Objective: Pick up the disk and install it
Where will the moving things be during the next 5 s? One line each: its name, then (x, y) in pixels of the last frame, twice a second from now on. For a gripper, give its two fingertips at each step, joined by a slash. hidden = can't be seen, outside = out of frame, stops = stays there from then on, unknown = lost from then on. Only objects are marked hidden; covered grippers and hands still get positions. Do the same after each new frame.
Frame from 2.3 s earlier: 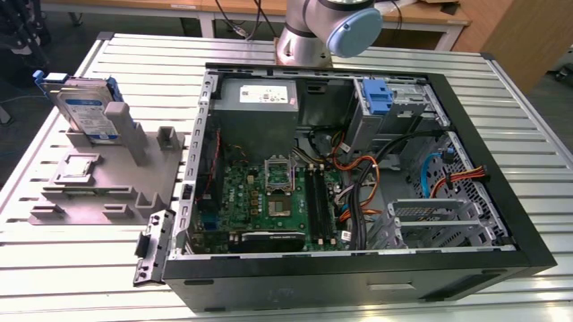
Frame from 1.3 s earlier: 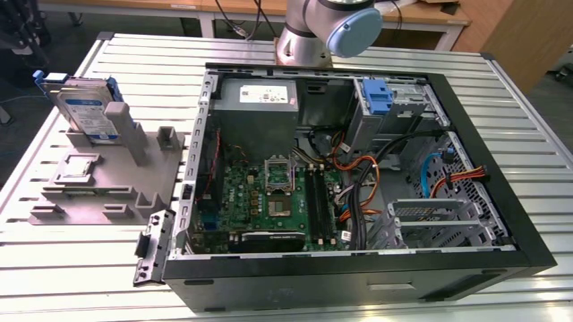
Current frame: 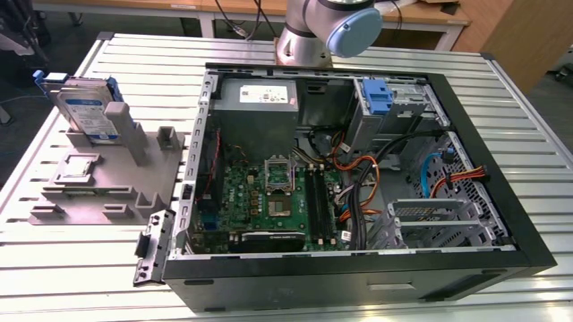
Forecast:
gripper: (40, 66)/(40, 66) (43, 68)/(42, 68) (45, 70)/(45, 70) (46, 72)/(46, 72) (47, 72)/(46, 73) (50, 67)/(44, 78) (52, 65)/(42, 80) (54, 66)/(43, 81) stops

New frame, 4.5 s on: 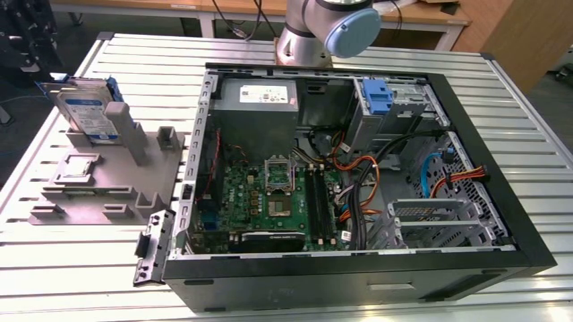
gripper: (58, 67)/(47, 82) (57, 68)/(46, 83) (60, 70)/(49, 85) (61, 71)/(50, 86) (62, 72)/(51, 87) (63, 75)/(52, 90) (65, 79)/(54, 94) (67, 82)/(56, 97) (68, 85)/(57, 99) (69, 87)/(59, 102) (70, 89)/(60, 103)

